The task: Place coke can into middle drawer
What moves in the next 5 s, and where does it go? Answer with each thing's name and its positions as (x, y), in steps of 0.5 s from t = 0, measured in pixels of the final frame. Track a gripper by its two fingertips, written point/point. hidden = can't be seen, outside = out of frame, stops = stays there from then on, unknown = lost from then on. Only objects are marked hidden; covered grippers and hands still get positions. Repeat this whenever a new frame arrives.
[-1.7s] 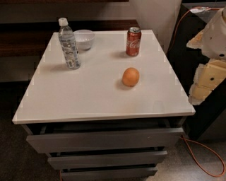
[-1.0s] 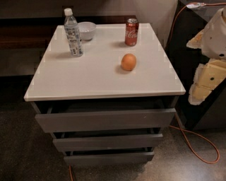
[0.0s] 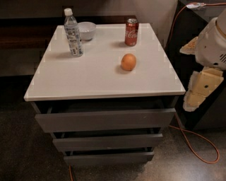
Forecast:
robot gripper: (181, 51)/(188, 109) (168, 67)/(176, 129) (153, 83)/(162, 146) (141, 96)/(151, 158) (136, 103)/(147, 162) (132, 110)/(143, 166) (129, 118)/(141, 171) (127, 127)/(140, 175) (128, 130)/(139, 175) (130, 131)/(140, 174) (133, 133)/(141, 174)

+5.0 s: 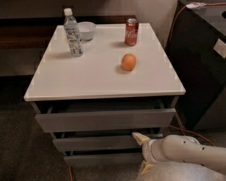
robot gripper: (133, 133)/(141, 174) (135, 134)/(142, 172) (137, 133)/(144, 170) (139, 131)/(145, 167) (139, 129)/(145, 164) (140, 129)/(144, 158) (139, 132)/(141, 149) (139, 134)/(140, 145) (138, 135)/(139, 146) (137, 136)/(138, 147) (136, 140)/(137, 149)

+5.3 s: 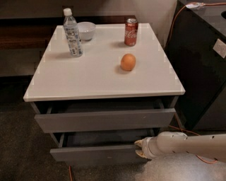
robot gripper: (135, 143)/(136, 151) (134, 145)/(135, 154) (134, 149)/(135, 156) (133, 152)/(133, 157) (132, 156)/(132, 159) (132, 152)/(133, 154) (132, 148)/(133, 150) (133, 146)/(134, 148) (134, 144)/(135, 147) (136, 143)/(136, 145) (136, 142)/(137, 145)

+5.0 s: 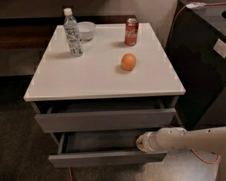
gray drawer: (107, 148) (107, 148) (108, 149) (108, 151) (108, 154) (108, 155) (108, 158) (109, 159) stops
robot gripper: (136, 142)/(137, 145) (135, 144)/(136, 146) (134, 146)/(135, 149) (133, 150)/(133, 153) (131, 156)/(132, 159) (130, 158)/(131, 162) (129, 163)/(130, 169) (130, 166)/(131, 172) (131, 161)/(132, 166) (132, 150)/(133, 154) (133, 139)/(133, 142)

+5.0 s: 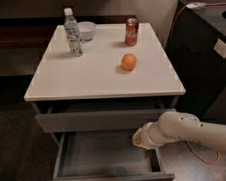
robot gripper: (133, 139)/(133, 142) (134, 130)/(135, 133) (135, 121)/(136, 124) (131, 114)/(134, 127) (127, 99)/(136, 143) (127, 98)/(136, 142) (129, 85)/(136, 138) (134, 75)/(139, 125) (144, 62)/(144, 108) (150, 49)/(142, 93) (157, 41)/(141, 82)

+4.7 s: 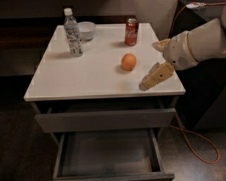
gray drawer: (109, 159) (109, 159) (109, 159) (108, 169) stops
robot gripper: (153, 45)/(142, 88) (160, 39)/(140, 79) (167, 34)/(139, 70) (167, 34)/(139, 70) (165, 33)/(136, 66) (162, 31)/(133, 60) (159, 29)/(129, 53) (154, 29)/(127, 47) (149, 29)/(126, 43) (142, 29)/(125, 39) (133, 30)/(124, 38)

